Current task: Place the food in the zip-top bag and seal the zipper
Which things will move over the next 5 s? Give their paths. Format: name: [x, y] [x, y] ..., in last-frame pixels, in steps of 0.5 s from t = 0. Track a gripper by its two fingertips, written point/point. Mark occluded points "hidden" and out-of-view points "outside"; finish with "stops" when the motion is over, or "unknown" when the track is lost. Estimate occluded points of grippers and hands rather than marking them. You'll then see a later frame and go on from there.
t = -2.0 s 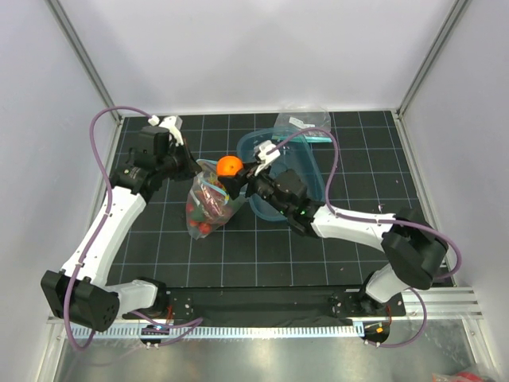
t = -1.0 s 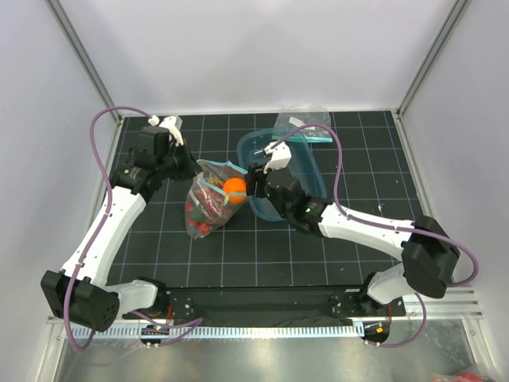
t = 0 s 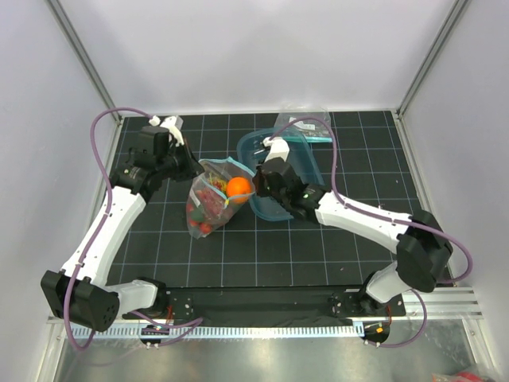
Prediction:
orange fruit: [239, 189] [228, 198] [234, 219] [241, 224] [246, 225] [247, 225] [244, 194] [257, 187] [258, 184] stops
clear zip-top bag with colorful food: [218, 196] [231, 197] [226, 215] [228, 219] [231, 219] [231, 219] [233, 198] [240, 195] [243, 185] stops
translucent blue plastic tub: [282, 174] [285, 174] [285, 173] [285, 170] [285, 171] [285, 173] [290, 176] [293, 174] stops
robot's left gripper: [203, 169]/[203, 169] [216, 182]/[216, 182] [216, 203]/[216, 203] [218, 199]/[218, 199] [221, 194]/[221, 194] [221, 194]/[221, 194] [223, 181]/[223, 181] [241, 165]/[241, 165] [240, 159]/[240, 159] stops
robot's right gripper: [255, 179]/[256, 179] [213, 172]/[214, 172] [238, 198]/[241, 197] [236, 223]/[256, 209] [254, 224]/[279, 212] [264, 204]/[278, 200] [248, 167]/[249, 167] [235, 161]/[262, 152] [272, 188]/[294, 181] [261, 204]/[278, 197] [266, 192]/[267, 192]

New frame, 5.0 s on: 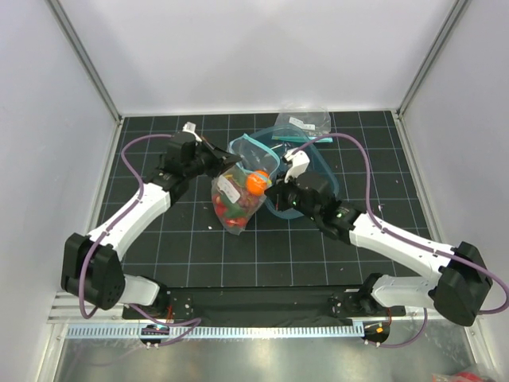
orange fruit: [257, 182] [266, 186] [270, 192] [274, 197] [276, 199] [276, 199] [274, 197] [259, 209] [247, 213] [244, 214] [244, 216]
clear zip-top bag with colorful food: [243, 184] [254, 193] [258, 197] [261, 206] [262, 207] [263, 207] [263, 207] [268, 216] [269, 223] stops
robot's left gripper: [239, 158]/[239, 158] [219, 156]/[238, 145] [225, 149]/[247, 162] [271, 160]/[276, 191] [286, 176]/[282, 204] [296, 191]/[291, 206] [285, 197]/[285, 198] [277, 199]/[277, 199] [276, 210]/[276, 210] [273, 207]/[274, 219] [278, 213]/[277, 224]
robot's right gripper: [266, 191]/[266, 191] [281, 193]/[281, 193] [286, 203]/[286, 203] [286, 209]/[286, 209] [288, 210]/[288, 210] [290, 209]/[290, 209] [287, 206]/[287, 206] [281, 204]/[289, 197] [282, 209]/[283, 208] [281, 213]/[281, 213] [278, 218]/[278, 218]

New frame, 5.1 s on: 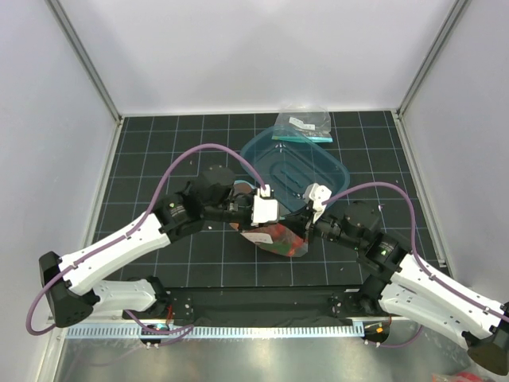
orange fruit: [244, 216] [245, 217] [248, 219] [250, 221] [258, 225] [279, 231] [289, 217] [291, 209] [286, 206] [272, 201] [258, 196]
clear zip-top bag with colorful food: [268, 224] [269, 225] [272, 227] [272, 227] [280, 229] [298, 229] [310, 220] [311, 215] [307, 212] [294, 207] [278, 202]
robot's left gripper: [279, 216]/[278, 223] [280, 218]/[280, 219] [282, 214]/[282, 215] [281, 215]/[281, 217] [284, 214]/[284, 216] [281, 209]/[281, 211] [276, 198]/[277, 199] [262, 187]/[262, 188] [259, 181]/[260, 183] [238, 169]/[242, 175] [209, 144]/[237, 162]
robot's right gripper: [278, 218]/[278, 218] [280, 219]/[280, 219] [286, 219]/[290, 213] [279, 218]/[280, 217] [295, 213]/[295, 213] [323, 201]/[323, 201] [348, 194]/[349, 194] [345, 194]/[345, 194] [344, 193]/[344, 193] [327, 190]/[347, 190] [327, 185]/[357, 190]

